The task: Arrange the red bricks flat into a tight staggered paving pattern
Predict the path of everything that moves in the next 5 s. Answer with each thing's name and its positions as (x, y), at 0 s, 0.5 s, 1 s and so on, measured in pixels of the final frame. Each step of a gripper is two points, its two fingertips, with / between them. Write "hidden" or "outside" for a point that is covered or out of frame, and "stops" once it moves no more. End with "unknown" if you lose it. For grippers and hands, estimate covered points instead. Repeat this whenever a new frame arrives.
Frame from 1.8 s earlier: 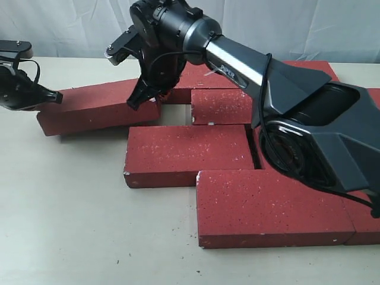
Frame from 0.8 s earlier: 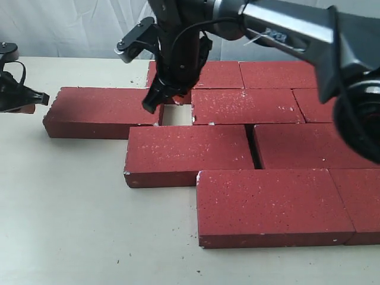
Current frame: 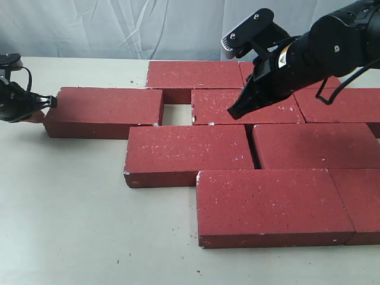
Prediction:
red brick: (105, 112) (121, 112) (134, 112) stops
robot's left gripper: (46, 119)/(46, 119) (71, 119)/(72, 119) (82, 119)/(82, 119) (85, 119)/(85, 119) (71, 118)/(71, 118) (65, 129)/(65, 129) (114, 168)/(114, 168) (130, 162)/(131, 163) (133, 161)/(133, 161) (117, 157)/(117, 157) (123, 101)/(123, 101)
robot's right gripper: (248, 96)/(248, 96) (246, 92)/(246, 92) (246, 92)/(246, 92) (246, 91)/(246, 91) (246, 91)/(246, 91) (246, 91)/(246, 91) (245, 91)/(245, 91) (245, 90)/(245, 90) (245, 89)/(245, 89) (245, 89)/(245, 89) (234, 60)/(234, 60)

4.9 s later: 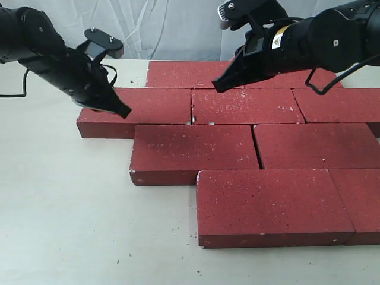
robot's left gripper: (119, 114)/(119, 114) (23, 92)/(23, 92) outside outside outside outside outside outside outside stops
robot's right gripper: (234, 69)/(234, 69) (346, 70)/(346, 70) outside outside outside stops

